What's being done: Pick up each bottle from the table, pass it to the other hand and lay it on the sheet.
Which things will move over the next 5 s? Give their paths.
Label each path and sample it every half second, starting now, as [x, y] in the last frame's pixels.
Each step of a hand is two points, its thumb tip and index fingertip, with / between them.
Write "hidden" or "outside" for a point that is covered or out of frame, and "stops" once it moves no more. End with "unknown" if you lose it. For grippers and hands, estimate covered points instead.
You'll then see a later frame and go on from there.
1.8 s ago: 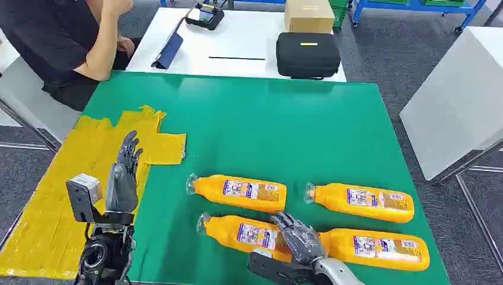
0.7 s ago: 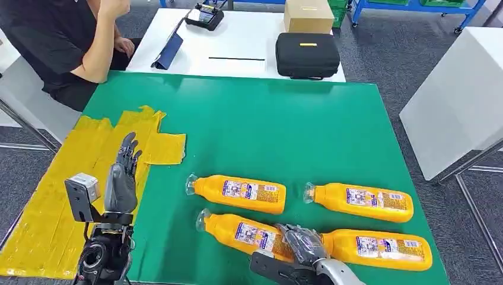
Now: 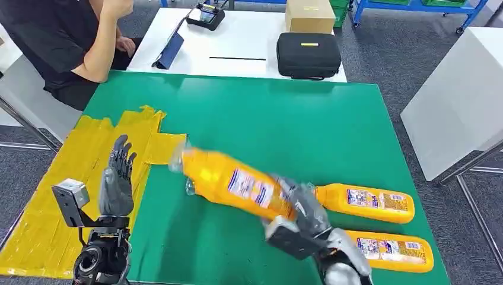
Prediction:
orange juice bottle: [237, 185] [253, 140] [249, 132] [151, 175] [135, 194] [137, 199] [129, 197] [110, 191] [106, 192] [119, 189] [132, 186]
left robot hand: [109, 168]/[125, 136] [121, 174]/[109, 144] [141, 185]/[123, 144] [151, 199]/[135, 157] [161, 204]/[151, 152] [163, 205]/[149, 170] [157, 200]/[128, 181] [130, 200]/[91, 185] [110, 211]/[84, 186] [119, 211]/[93, 181] [128, 211]/[101, 177]
right robot hand: [264, 220]/[272, 176] [269, 190]/[289, 139] [261, 184]/[286, 137] [187, 218]/[191, 169] [179, 229]/[172, 183] [179, 233]/[170, 186] [186, 238]/[187, 183] [214, 242]/[224, 176] [240, 239]/[241, 176] [240, 234]/[248, 176] [240, 229]/[256, 175]

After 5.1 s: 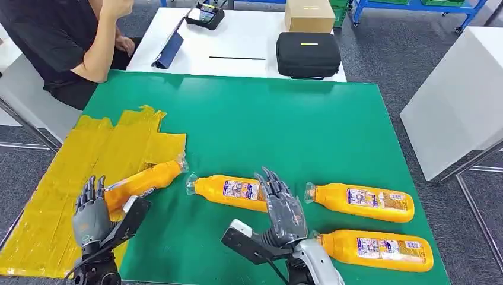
orange juice bottle: [134, 186] [134, 186] [134, 186] [134, 186] [134, 186] [134, 186] [134, 186] [134, 186] [134, 186] [134, 186] [134, 170]
orange juice bottle: [239, 193] [239, 193] [239, 193] [237, 188] [220, 183] [223, 160] [219, 158] [190, 169] [166, 179] [160, 183] [152, 187]
left robot hand: [130, 211]/[103, 176] [128, 197]/[105, 168] [127, 183]/[106, 159] [134, 173]/[116, 150] [139, 173]/[139, 153] [148, 186]/[138, 155] [167, 195]/[145, 157] [177, 190]/[153, 149] [179, 185]/[158, 146] [174, 185]/[157, 151] [169, 188]/[154, 155]
right robot hand: [240, 228]/[257, 175] [245, 222]/[256, 172] [250, 216]/[255, 169] [245, 207]/[245, 174] [234, 205]/[237, 173] [231, 194]/[243, 157] [226, 196]/[240, 156] [206, 203]/[213, 162] [189, 209]/[191, 167] [183, 213]/[184, 171] [186, 214]/[188, 172]
human hand on the left: [127, 0]/[134, 1] [127, 0]/[134, 1] [127, 0]/[134, 1] [127, 0]/[135, 2] [130, 0]/[138, 0] [127, 0]/[135, 0] [127, 0]/[134, 0] [127, 0]/[135, 0] [130, 0]/[138, 0] [133, 1]/[144, 1] [133, 11]/[144, 12]

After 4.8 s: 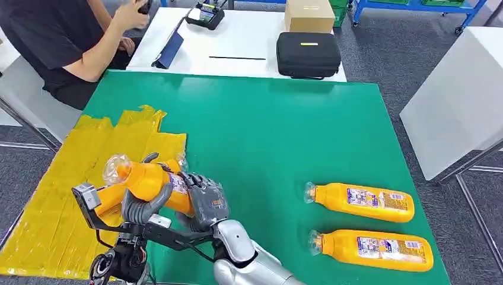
orange juice bottle: [134, 186] [133, 146] [132, 106] [131, 66] [136, 59] stops
orange juice bottle: [156, 186] [148, 189] [140, 192] [132, 195] [174, 175] [180, 171] [181, 170] [109, 139] [77, 75] [106, 60] [115, 60]
black smartphone: [145, 6] [146, 19] [148, 31] [150, 43] stops
left robot hand: [171, 185]/[156, 154] [166, 192]/[150, 157] [161, 199]/[143, 160] [156, 206]/[137, 163] [187, 214]/[164, 176] [164, 212]/[142, 179] [112, 202]/[96, 164] [88, 201]/[95, 157] [90, 191]/[104, 147] [89, 188]/[104, 144] [70, 185]/[84, 144]
right robot hand: [179, 216]/[180, 173] [196, 210]/[199, 170] [213, 205]/[218, 167] [230, 200]/[237, 164] [238, 204]/[243, 167] [233, 206]/[238, 167] [246, 218]/[256, 177] [260, 251]/[276, 195] [305, 239]/[326, 191] [330, 239]/[348, 188] [334, 243]/[353, 194]
human hand on the left: [135, 2]/[147, 2] [129, 25]/[140, 29] [122, 48]/[133, 56] [116, 71]/[126, 83] [63, 45]/[97, 64] [98, 69]/[108, 80] [145, 137]/[138, 151] [96, 116]/[86, 128] [77, 77]/[88, 83] [102, 71]/[120, 80] [126, 54]/[139, 61]
human hand on the right: [123, 50]/[130, 55] [123, 50]/[130, 55] [123, 50]/[130, 55] [123, 50]/[130, 55] [123, 50]/[130, 55] [123, 50]/[130, 55] [124, 49]/[132, 54] [124, 49]/[132, 54] [124, 49]/[132, 54] [125, 46]/[135, 51] [139, 41]/[147, 49]

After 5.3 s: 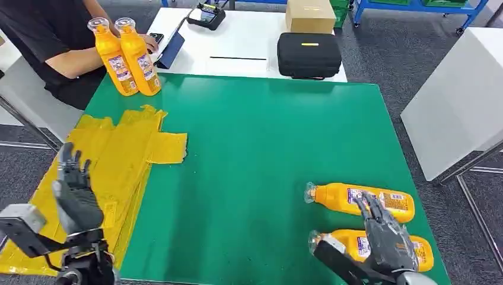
orange juice bottle: [374, 250] [374, 250] [374, 250] [374, 250] [374, 250] [374, 250] [374, 250] [374, 250] [374, 248] [369, 239] [356, 233]
black smartphone: [152, 43] [146, 18] [156, 24] [158, 24] [156, 19] [156, 18] [156, 18] [155, 13] [154, 14] [154, 15] [153, 18]
left robot hand: [57, 183]/[69, 144] [20, 181]/[31, 146] [15, 183]/[26, 147] [14, 180]/[24, 145] [11, 182]/[21, 148] [8, 185]/[17, 152] [0, 191]/[9, 159] [0, 197]/[2, 165] stops
right robot hand: [334, 244]/[355, 198] [363, 242]/[376, 190] [368, 250]/[377, 199] [373, 258]/[375, 211] [374, 261]/[378, 215] [376, 262]/[381, 218] [379, 263]/[384, 224] [387, 265]/[393, 223] [390, 264]/[395, 226] [387, 259]/[393, 226] [374, 252]/[378, 219]
human hand on the left: [138, 42]/[148, 46] [138, 26]/[147, 31] [146, 33]/[156, 31] [148, 28]/[158, 32] [148, 21]/[156, 27] [147, 21]/[156, 26] [146, 21]/[156, 26] [145, 18]/[156, 21] [145, 18]/[156, 21] [145, 19]/[155, 23] [140, 22]/[153, 25]
human hand on the right: [149, 37]/[156, 48] [144, 20]/[152, 20] [152, 28]/[161, 28] [150, 27]/[162, 30] [149, 23]/[159, 25] [149, 22]/[159, 24] [149, 22]/[160, 24] [148, 18]/[158, 19] [148, 18]/[158, 18] [147, 19]/[158, 20] [145, 22]/[156, 22]

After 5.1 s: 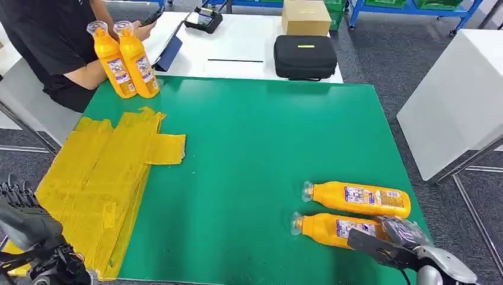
orange juice bottle: [353, 232] [303, 215] [289, 211] [274, 206] [259, 203] [242, 205] [214, 198] [186, 171] [169, 171] [156, 178] [157, 184]
orange juice bottle: [359, 199] [356, 188] [355, 189] [354, 190] [354, 191] [358, 195] stops
left robot hand: [0, 200]/[0, 168] [0, 206]/[0, 174] [0, 214]/[0, 182] [0, 222]/[0, 190] [0, 228]/[0, 197] [0, 228]/[0, 197] [28, 204]/[35, 170] [118, 190]/[117, 152] [153, 186]/[141, 144] [171, 184]/[149, 138] [174, 191]/[163, 157]
right robot hand: [372, 251]/[376, 218] [327, 232]/[322, 197] [313, 227]/[307, 193] [299, 222]/[292, 189] [285, 219]/[278, 186] [271, 227]/[263, 189] [243, 227]/[239, 183] [215, 211]/[215, 166] [194, 215]/[200, 171] [174, 224]/[187, 182] [174, 231]/[187, 188]

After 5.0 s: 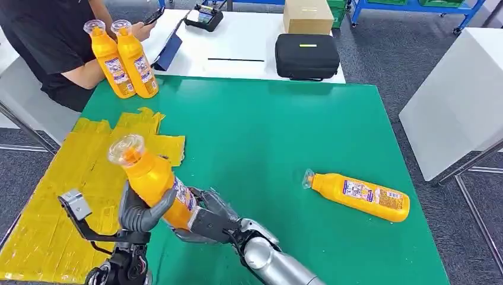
orange juice bottle: [157, 184] [156, 193] [148, 193] [140, 194] [134, 194] [135, 192] [134, 186] [133, 179] [127, 177] [111, 159] [63, 91]
black smartphone: [153, 17] [153, 17] [153, 18] [153, 18] [154, 18] [156, 20] [157, 30] [158, 43] stops
left robot hand: [174, 191]/[163, 157] [171, 191]/[154, 161] [167, 194]/[149, 163] [163, 196]/[143, 166] [160, 198]/[140, 167] [162, 200]/[145, 166] [173, 206]/[155, 171] [186, 213]/[167, 176] [101, 211]/[93, 178] [37, 206]/[37, 175] [53, 191]/[53, 161]
right robot hand: [174, 231]/[187, 188] [183, 249]/[187, 191] [224, 240]/[219, 183] [265, 231]/[251, 175] [295, 225]/[273, 168] [287, 226]/[257, 164] [284, 225]/[253, 162] [281, 224]/[251, 161] [334, 223]/[331, 173] [381, 225]/[401, 182] [401, 234]/[425, 184]
human hand on the left: [143, 24]/[153, 26] [142, 21]/[153, 26] [143, 22]/[153, 26] [143, 22]/[153, 26] [144, 22]/[154, 26] [147, 22]/[157, 27] [151, 33]/[160, 31] [156, 46]/[163, 37] [123, 120]/[119, 120] [90, 165]/[83, 174] [63, 108]/[78, 127]
human hand on the right: [145, 22]/[156, 23] [145, 22]/[156, 23] [145, 22]/[156, 23] [145, 22]/[156, 23] [146, 22]/[157, 23] [149, 23]/[160, 24] [147, 30]/[156, 34] [143, 39]/[150, 46] [136, 42]/[144, 49] [130, 45]/[140, 51] [130, 45]/[140, 51]

